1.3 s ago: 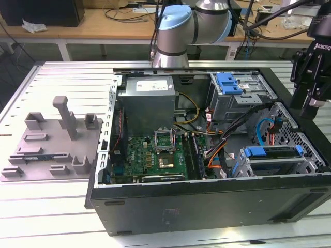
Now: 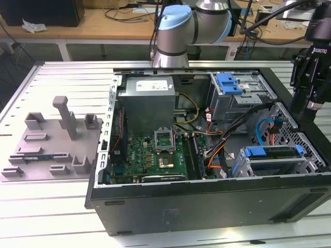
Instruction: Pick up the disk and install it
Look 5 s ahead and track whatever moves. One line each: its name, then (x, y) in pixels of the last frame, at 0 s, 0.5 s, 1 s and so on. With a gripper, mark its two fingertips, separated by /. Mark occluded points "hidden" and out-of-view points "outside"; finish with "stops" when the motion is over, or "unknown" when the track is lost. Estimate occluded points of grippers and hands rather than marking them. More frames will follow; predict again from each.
gripper: (293, 113)/(302, 121) (285, 110)/(294, 115) (280, 110)/(287, 114) (280, 113)/(285, 116) (279, 116)/(284, 118) (279, 117)/(283, 120) (278, 118)/(283, 121) stops

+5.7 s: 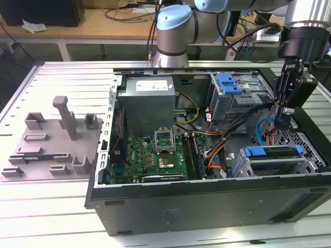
black SATA power connector: (275, 132) (276, 132) (277, 131) (277, 131) (278, 131) (278, 131) (278, 131) (278, 131) (280, 132) (282, 132) (285, 136)
gripper: (280, 125)/(281, 126) (281, 127)/(282, 128) (283, 127)/(284, 128) (282, 126)/(284, 128) (282, 127)/(283, 128) (282, 127)/(283, 129) (283, 128)/(284, 129) (283, 127)/(285, 129) (285, 127)/(286, 129) (287, 130)/(288, 132) (288, 133)/(290, 135)

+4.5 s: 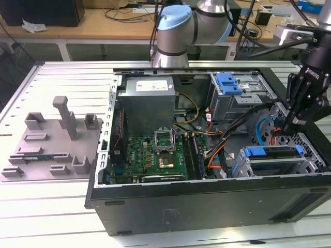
black SATA power connector: (282, 132) (285, 136) (288, 141) stops
gripper: (287, 130)/(288, 132) (288, 133)/(290, 135) (290, 138)/(291, 140) stops

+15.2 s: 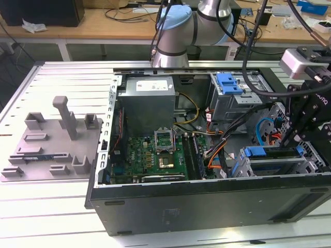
gripper: (286, 141)/(288, 144) (286, 142)/(288, 144) (286, 142)/(287, 145) (285, 143)/(287, 145) (285, 143)/(287, 146) (285, 143)/(286, 146) (284, 144)/(286, 147) (284, 145)/(286, 147) (283, 141)/(287, 149) (282, 137)/(289, 148) (283, 133)/(290, 143)

